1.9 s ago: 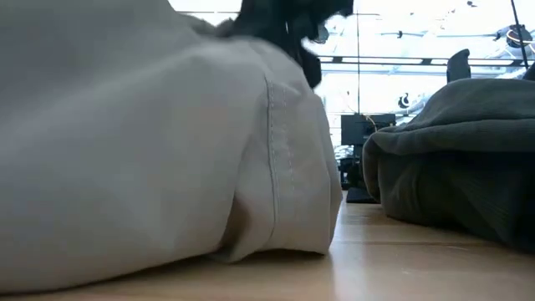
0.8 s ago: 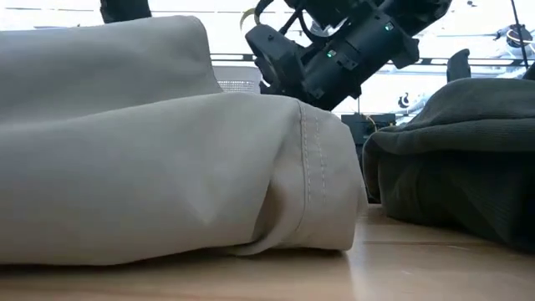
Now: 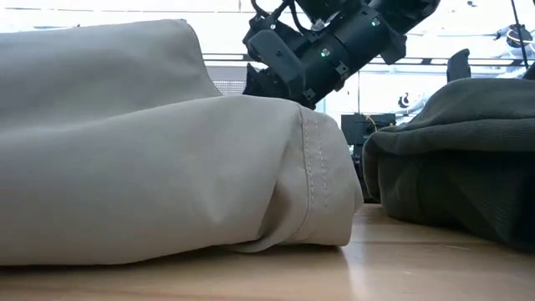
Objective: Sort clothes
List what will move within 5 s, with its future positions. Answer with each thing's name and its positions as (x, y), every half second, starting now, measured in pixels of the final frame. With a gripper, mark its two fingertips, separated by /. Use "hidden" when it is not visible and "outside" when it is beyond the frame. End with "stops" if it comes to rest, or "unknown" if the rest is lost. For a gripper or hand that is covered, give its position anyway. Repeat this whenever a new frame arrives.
beige shorts: (166, 150) (159, 149) (155, 150) (166, 142) (251, 96) (274, 17) (318, 8) (217, 8) (214, 42) (225, 21) (212, 46)
left gripper: outside outside outside outside outside outside (186, 51)/(186, 26) (196, 125)/(202, 110) (200, 131)/(208, 120) (198, 133)/(206, 121) (201, 119)/(208, 106)
right gripper: (209, 138)/(230, 150) (224, 167)/(242, 177) (215, 167)/(228, 174) (219, 82)/(229, 90) outside outside outside outside outside outside outside

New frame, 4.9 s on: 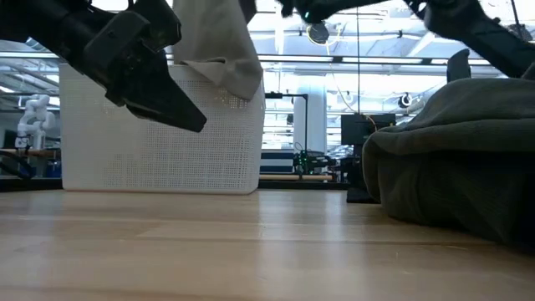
beige shorts: (214, 42) (203, 65) (200, 68) (198, 71) (196, 77) (192, 93) (188, 109) (186, 112) (184, 116) (181, 123) (183, 129)
left gripper: (199, 132)/(206, 120) (209, 67)/(215, 53) (199, 18)/(200, 9) (192, 31)/(201, 19) (185, 54)/(201, 38) (171, 53)/(182, 39) (156, 51)/(164, 41) (160, 69)/(170, 60) (164, 87)/(176, 80) (154, 67)/(166, 63) (149, 46)/(160, 40)
right gripper: outside (194, 4)/(199, 8) (198, 2)/(203, 6) (200, 1)/(205, 5) (200, 6)/(205, 10) (198, 30)/(203, 34) (196, 54)/(201, 59) (192, 54)/(196, 58) (187, 54)/(192, 58) (191, 74)/(197, 78) (202, 96)/(208, 100)

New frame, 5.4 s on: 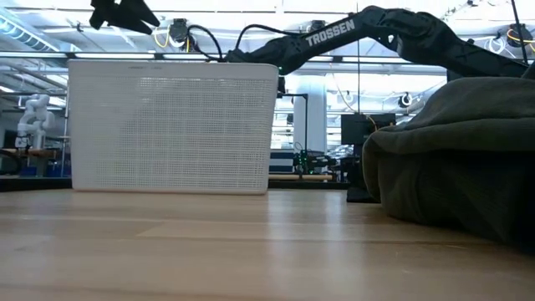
white perforated basket: (172, 126) (184, 127) stops
left gripper: (151, 34)/(160, 23) (153, 36)/(162, 25) (153, 36)/(162, 26) (159, 25)/(165, 17) (168, 2)/(170, 0) outside outside outside outside outside outside
right gripper: (213, 113)/(220, 117) (208, 110)/(233, 114) (199, 88)/(237, 91) (196, 71)/(234, 75) outside outside outside outside outside outside outside

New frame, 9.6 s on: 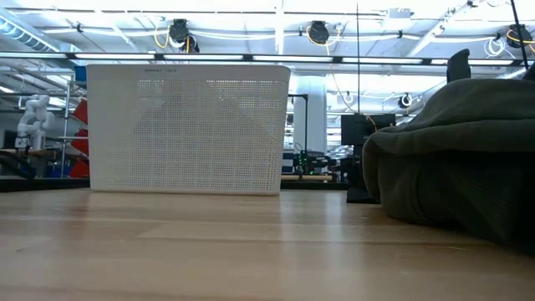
dark green hoodie: (468, 161) (468, 161) (468, 161) (361, 146) (274, 137) (267, 150) stops

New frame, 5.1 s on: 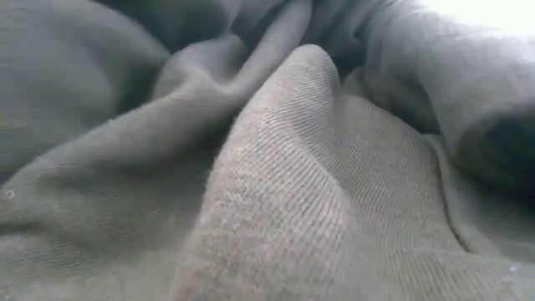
dark green hoodie: (267, 150) (267, 155) (267, 162) (262, 144) (255, 119) (259, 109) (280, 120) (301, 131) (315, 144) (311, 150) (301, 142)
left gripper: outside (201, 88)/(263, 84) (176, 147)/(215, 150) outside outside outside outside outside (50, 94)/(68, 82) (32, 96)/(54, 84) outside

